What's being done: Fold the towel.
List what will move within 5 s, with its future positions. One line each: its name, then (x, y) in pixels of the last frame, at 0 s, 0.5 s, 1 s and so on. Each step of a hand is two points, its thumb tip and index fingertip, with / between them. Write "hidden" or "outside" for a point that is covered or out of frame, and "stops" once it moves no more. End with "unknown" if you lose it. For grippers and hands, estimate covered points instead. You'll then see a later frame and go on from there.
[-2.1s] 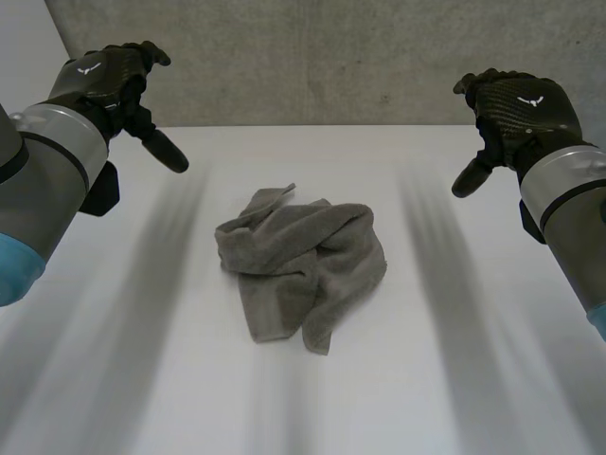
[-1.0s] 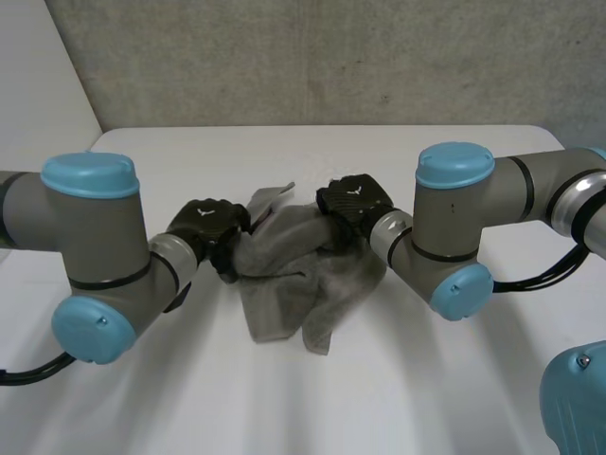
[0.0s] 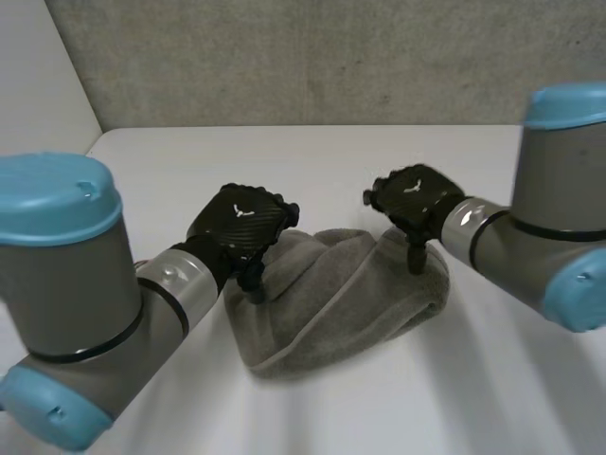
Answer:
gray towel: (331, 295) (336, 296) (337, 297) (346, 291) (360, 282) (366, 250) (388, 66) (339, 196) (339, 230) stops
left robot hand: (258, 298)/(294, 221) (224, 340)/(273, 268) (230, 352)/(279, 278) (236, 352)/(285, 278) (242, 348)/(291, 275) (262, 315)/(294, 268) outside (230, 234)/(254, 199) (228, 291)/(251, 256) (219, 291)/(240, 256) (220, 299)/(245, 255)
right robot hand: (416, 269)/(367, 200) (406, 270)/(368, 229) (410, 265)/(383, 236) (432, 244)/(411, 220) (462, 209)/(447, 191) (475, 233)/(462, 214) outside (470, 204)/(456, 174) (464, 280)/(447, 246) (471, 278)/(456, 245) (475, 271)/(464, 241)

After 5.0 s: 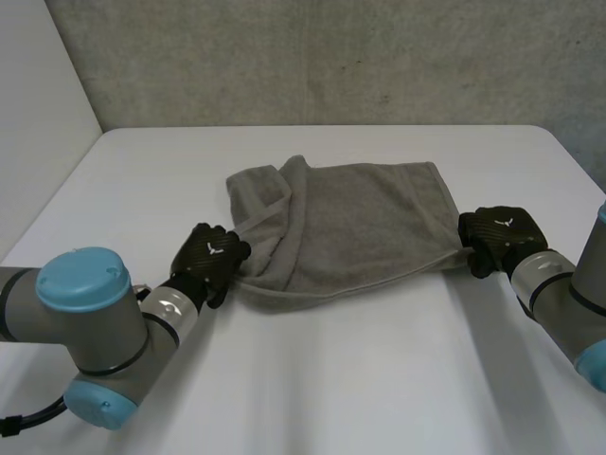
gray towel: (340, 230) (338, 233) (336, 236) (321, 214) (308, 196) (312, 205) (312, 205) (308, 213) (308, 214) (308, 211) (308, 206)
left robot hand: (220, 299)/(245, 255) (200, 237)/(222, 197) (180, 175)/(199, 139) (174, 197)/(191, 160) (174, 239)/(190, 202) (175, 246)/(191, 211) (165, 233)/(179, 197) (161, 263)/(178, 221) (154, 275)/(180, 212) (149, 272)/(175, 213) (145, 264)/(168, 217)
right robot hand: (475, 271)/(464, 241) (469, 223)/(454, 193) (463, 175)/(445, 145) (453, 198)/(434, 166) (445, 242)/(425, 208) (454, 273)/(434, 238) (466, 268)/(448, 231) (466, 268)/(448, 230) (465, 269)/(447, 231) (471, 259)/(454, 223) (478, 247)/(463, 213)

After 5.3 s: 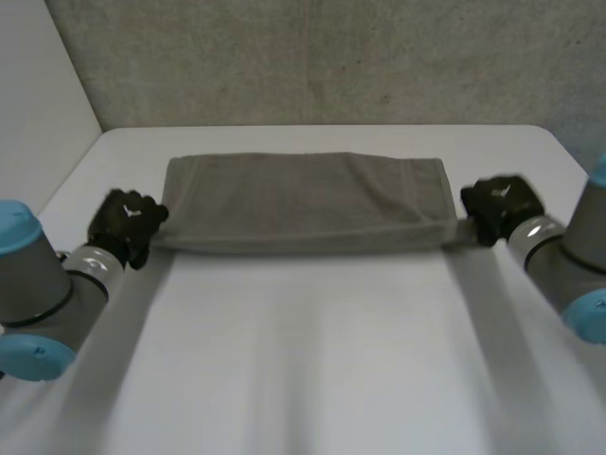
gray towel: (309, 204) (312, 232) (315, 248) (318, 239) (319, 233) (318, 234) (318, 234) (317, 232) (393, 246) (358, 248) (337, 249)
left robot hand: (142, 260)/(164, 219) (125, 290)/(152, 251) (136, 280)/(161, 247) (176, 219)/(193, 194) (188, 203)/(201, 176) (182, 203)/(195, 153) (162, 250)/(181, 159) (159, 268)/(180, 180) (155, 261)/(175, 169) (177, 252)/(199, 159) (206, 256)/(235, 161)
right robot hand: (482, 240)/(468, 208) (526, 246)/(503, 212) (526, 236)/(501, 203) (476, 200)/(457, 170) (457, 189)/(442, 153) (463, 190)/(445, 127) (489, 245)/(471, 182) (484, 254)/(469, 221) (554, 172)/(538, 140) (457, 215)/(431, 165) (439, 285)/(415, 235)

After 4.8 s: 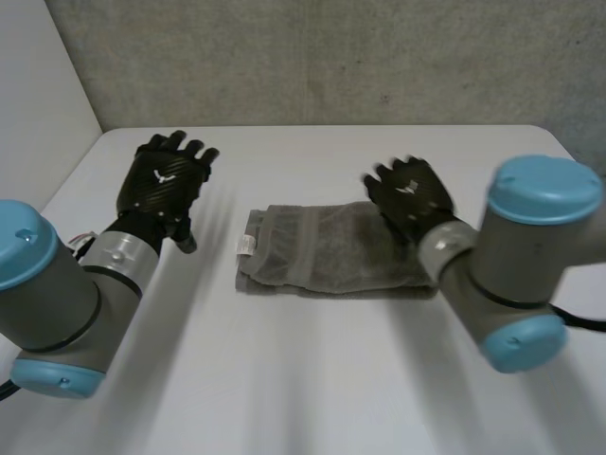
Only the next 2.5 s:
gray towel: (337, 249) (337, 249) (337, 249) (336, 253) (334, 260) (332, 264)
left robot hand: (189, 247)/(214, 153) (206, 257)/(234, 161) (206, 257)/(234, 161) (215, 241)/(240, 142) (230, 215)/(250, 109) (239, 199)/(256, 89)
right robot hand: (400, 242)/(367, 180) (441, 284)/(418, 237) (439, 287)/(418, 243) (411, 281)/(386, 229) (367, 267)/(335, 200) (341, 258)/(305, 182)

